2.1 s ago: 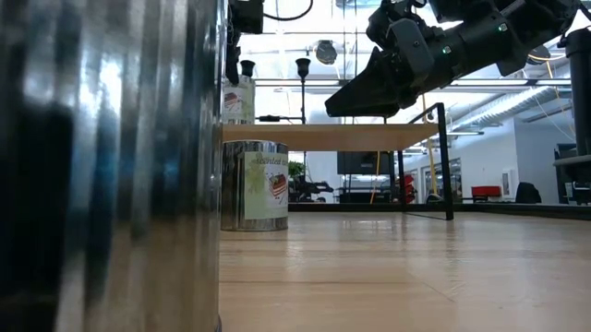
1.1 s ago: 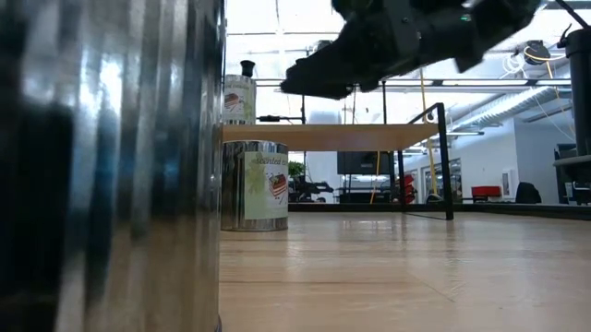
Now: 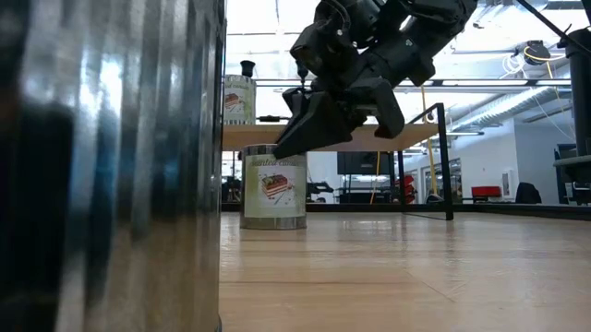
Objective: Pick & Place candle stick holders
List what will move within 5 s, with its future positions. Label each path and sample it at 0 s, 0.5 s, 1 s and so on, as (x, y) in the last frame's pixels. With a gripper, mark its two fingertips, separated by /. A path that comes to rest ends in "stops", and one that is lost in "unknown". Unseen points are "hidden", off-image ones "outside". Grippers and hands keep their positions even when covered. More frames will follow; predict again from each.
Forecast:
silver candle tin with green label: (273, 186) (314, 148) (354, 110) (384, 90) (396, 97) stops
silver candle tin with green label: (103, 159) (103, 159) (103, 159) (103, 159) (103, 159) (103, 159) (103, 159) (103, 159) (103, 159) (103, 159) (148, 153)
robot's left gripper: (212, 2)/outside (212, 2)/outside (214, 0)/outside (213, 1)/outside (213, 1)/outside (213, 1)/outside outside (233, 33)/(225, 23) (256, 15)/outside (291, 19)/outside (277, 91)/(252, 59)
robot's right gripper: (293, 156)/(291, 155) (300, 109)/(300, 109) (337, 35)/(337, 35) (390, 62)/(390, 62) (393, 71)/(393, 71) (389, 74)/(389, 74) (384, 71)/(383, 73) (392, 24)/(389, 30) outside/(392, 6) outside outside

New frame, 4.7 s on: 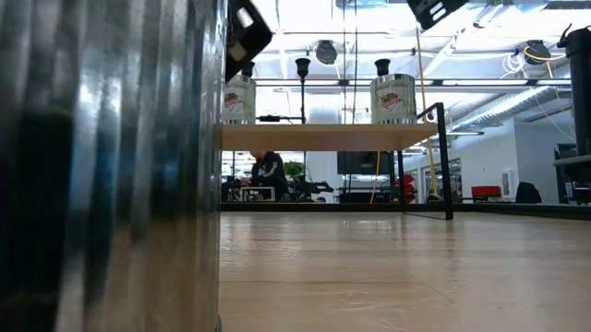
silver candle tin with green label: (103, 159) (178, 149) (241, 130) (284, 94) (318, 68) (312, 82) (307, 95) (305, 98) stops
robot's left gripper: (280, 35)/outside (261, 113)/(242, 94) (320, 129)/(320, 129) (329, 74)/(329, 74) (304, 67)/(304, 67) (294, 89)/(294, 89) (301, 91)/(302, 91) (305, 95)/(306, 95) (301, 79)/(304, 78) outside (167, 15)/(165, 13)
robot's right gripper: outside outside outside outside outside outside outside outside outside outside (494, 13)/(482, 22)

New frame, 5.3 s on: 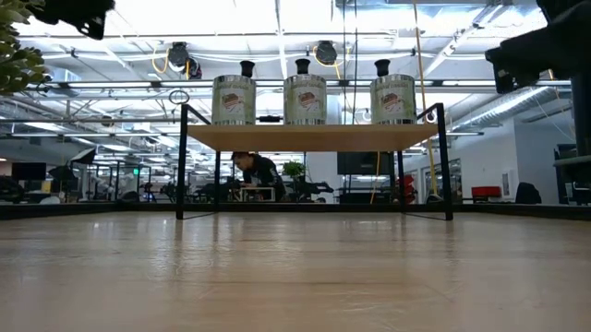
robot's left gripper: (131, 18)/(130, 18) (131, 34)/(130, 34) (149, 60)/(148, 60) (157, 82)/(154, 80) (156, 94)/(154, 93) stops
robot's right gripper: (501, 31)/(490, 39) (497, 38)/(487, 45) (493, 46)/(483, 52) (492, 57)/(483, 63) (494, 67)/(484, 72) stops

